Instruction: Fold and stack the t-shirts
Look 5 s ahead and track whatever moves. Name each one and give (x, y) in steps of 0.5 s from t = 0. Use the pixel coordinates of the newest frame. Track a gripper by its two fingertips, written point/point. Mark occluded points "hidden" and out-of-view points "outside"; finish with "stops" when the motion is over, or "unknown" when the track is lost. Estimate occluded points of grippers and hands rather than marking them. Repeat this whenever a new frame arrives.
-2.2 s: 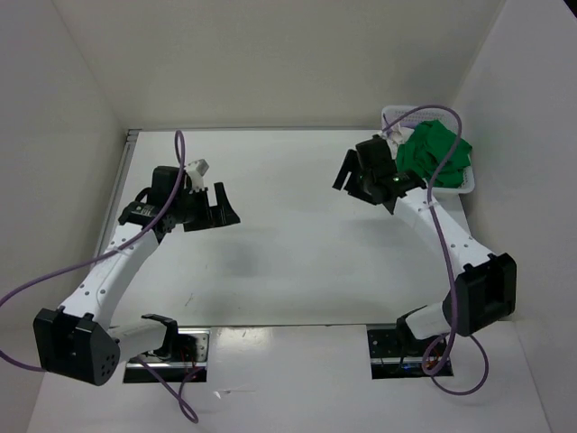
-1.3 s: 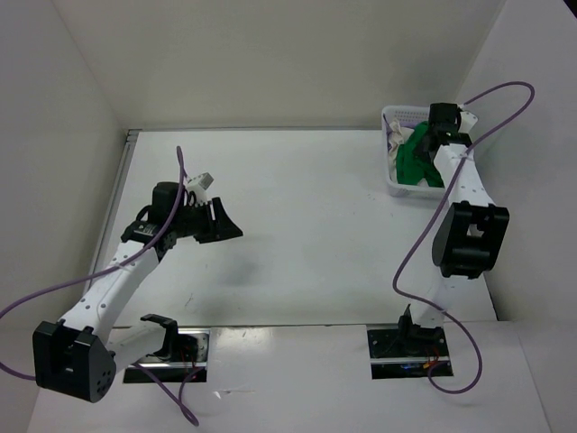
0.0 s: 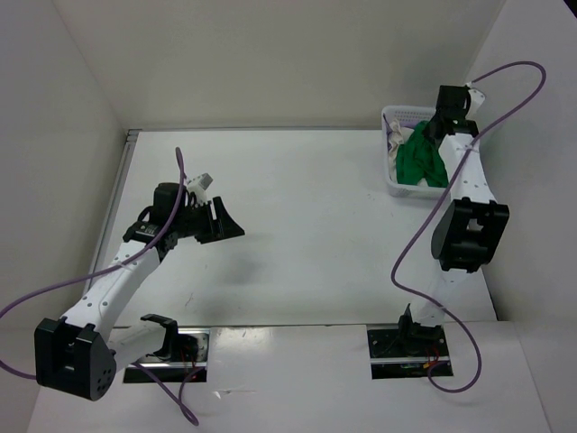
green t-shirt: (430, 154) (385, 138) (322, 206) (297, 253) (312, 244) (312, 244) (312, 244) (312, 244) (310, 244) (312, 241) (315, 236)
robot's left gripper: (231, 234)/(244, 231) (235, 217)/(248, 211) (213, 198)/(229, 188) (210, 227)/(227, 218) (217, 242)/(233, 233) (220, 259)/(233, 249) (223, 272)/(234, 261) (223, 283)/(234, 271) (228, 288)/(241, 277) (244, 282)/(262, 274) (261, 278)/(263, 278)
robot's right gripper: (435, 137)/(435, 137) (398, 55)/(398, 55) (374, 61)/(374, 61) (352, 167)/(352, 167) (338, 172)/(343, 174) (253, 230)/(266, 226) (218, 222)/(237, 213) (214, 228)/(225, 221) (235, 211)/(235, 211) (320, 141)/(320, 141) (324, 147)/(324, 147)

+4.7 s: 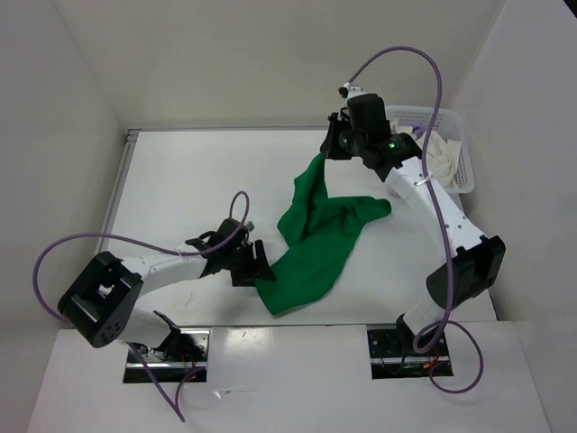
green t-shirt: (317, 239) (312, 233) (298, 164) (284, 178) (290, 191) (270, 206) (266, 210) (261, 215) (261, 215) (265, 210) (266, 208)
robot's left gripper: (257, 283)/(273, 278) (252, 234)/(252, 234) (173, 122)/(173, 122) (133, 111)/(133, 111) (166, 175)/(166, 175) (178, 188)/(178, 188) (147, 202)/(169, 192) (161, 222)/(183, 210) (171, 237)/(185, 226) (181, 230)/(181, 230) (182, 183)/(182, 183)
robot's right gripper: (322, 148)/(322, 148) (326, 134)/(326, 134) (381, 35)/(381, 35) (380, 26)/(380, 26) (331, 55)/(331, 55) (320, 134)/(324, 136) (338, 217)/(347, 222) (339, 223)/(349, 228) (342, 225)/(342, 225) (352, 194)/(352, 194) (361, 188)/(366, 191)

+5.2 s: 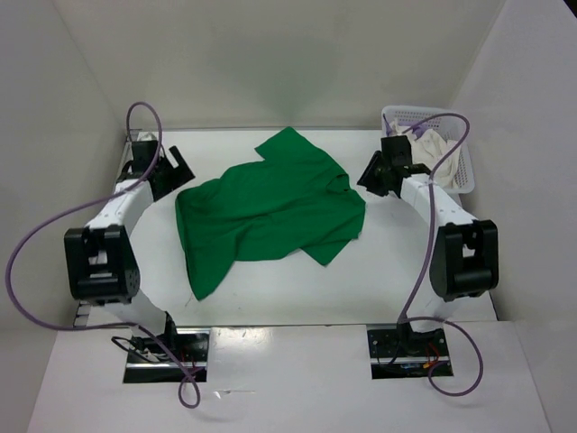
green t-shirt: (266, 208) (269, 206) (272, 204) (271, 202) stops
robot's left gripper: (169, 190)/(192, 176) (181, 239)/(191, 233) (184, 202)/(191, 198) (170, 218)/(174, 214) (174, 258)/(177, 253) (175, 277)/(179, 264) (176, 271)/(177, 266) (177, 268)/(178, 259) (176, 262)/(176, 262) (167, 231)/(167, 231) (179, 225)/(179, 225)
robot's right gripper: (360, 183)/(368, 188) (343, 197)/(353, 202) (342, 197)/(351, 202) (340, 203)/(340, 203) (323, 216)/(323, 216) (324, 217)/(325, 217) (324, 218)/(325, 218) (325, 218)/(326, 218) (325, 216)/(331, 217) (320, 259)/(327, 261) (313, 261)/(320, 265)

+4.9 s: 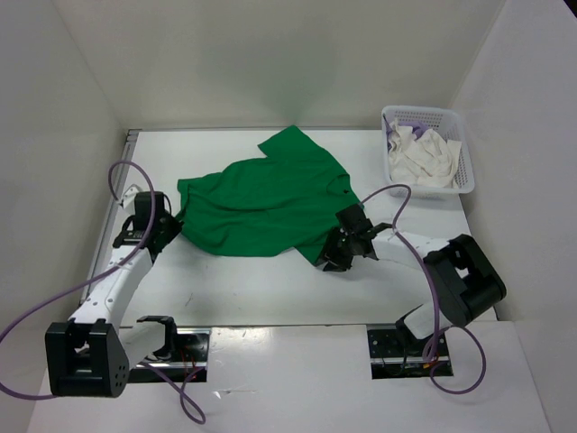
green t-shirt: (272, 198) (272, 198) (271, 165) (265, 179) (259, 195) (257, 120) (265, 145) (262, 185) (263, 191) (261, 185) (260, 183)
robot's left gripper: (176, 225)/(176, 225) (183, 226)/(183, 226) (158, 134)/(158, 134) (90, 56)/(90, 56) (161, 128)/(161, 128) (116, 66)/(116, 66) (157, 162)/(157, 162) (164, 219)/(164, 219) (165, 231)/(165, 231) (167, 223)/(167, 223) (167, 214)/(167, 214)
robot's right gripper: (315, 263)/(323, 268) (322, 257)/(322, 257) (379, 100)/(379, 100) (488, 25)/(488, 25) (340, 67)/(340, 67) (371, 14)/(371, 14) (353, 153)/(353, 153) (355, 219)/(355, 219) (352, 229)/(352, 229) (341, 179)/(341, 179) (335, 156)/(335, 156)

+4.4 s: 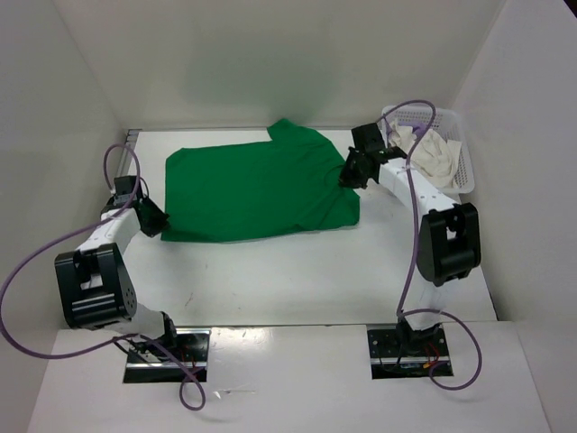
green t-shirt: (261, 186) (260, 184) (260, 181) (260, 180) (260, 180) (260, 180) (262, 192) (269, 210) stops
robot's left gripper: (167, 226)/(167, 226) (167, 213)/(167, 213) (158, 214)/(168, 203) (162, 224)/(165, 220) (168, 234)/(173, 227) (172, 233)/(172, 233) (162, 240)/(162, 240) (162, 265)/(173, 242) (190, 226)/(190, 226) (208, 239)/(209, 238) (205, 241)/(206, 240)
robot's right gripper: (341, 184)/(341, 184) (336, 158)/(336, 158) (330, 149)/(332, 150) (347, 177)/(347, 177) (355, 196)/(365, 200) (355, 203)/(355, 203) (363, 224)/(363, 224) (366, 232)/(373, 238) (336, 231)/(336, 231) (313, 243)/(313, 243) (309, 234)/(309, 234)

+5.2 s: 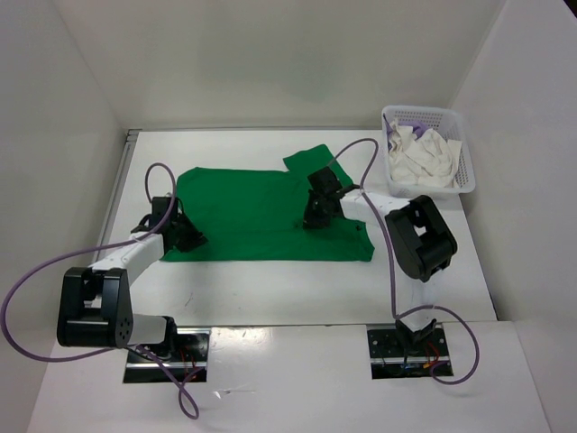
robot's left gripper: (204, 240)/(205, 239) (200, 234)/(202, 233) (200, 239)/(202, 237) (200, 242)/(202, 240) (199, 235)/(201, 233) (203, 254)/(205, 251) (201, 264)/(204, 260) (183, 187)/(188, 182) (178, 186)/(189, 178) (183, 183)/(183, 183) (181, 179)/(191, 172)
robot's right gripper: (304, 226)/(304, 226) (290, 198)/(290, 198) (308, 234)/(308, 234) (299, 217)/(299, 217) (297, 200)/(297, 200) (291, 247)/(291, 247) (299, 258)/(299, 258) (295, 248)/(296, 248) (290, 246)/(290, 246) (290, 245)/(290, 245) (286, 238)/(286, 238)

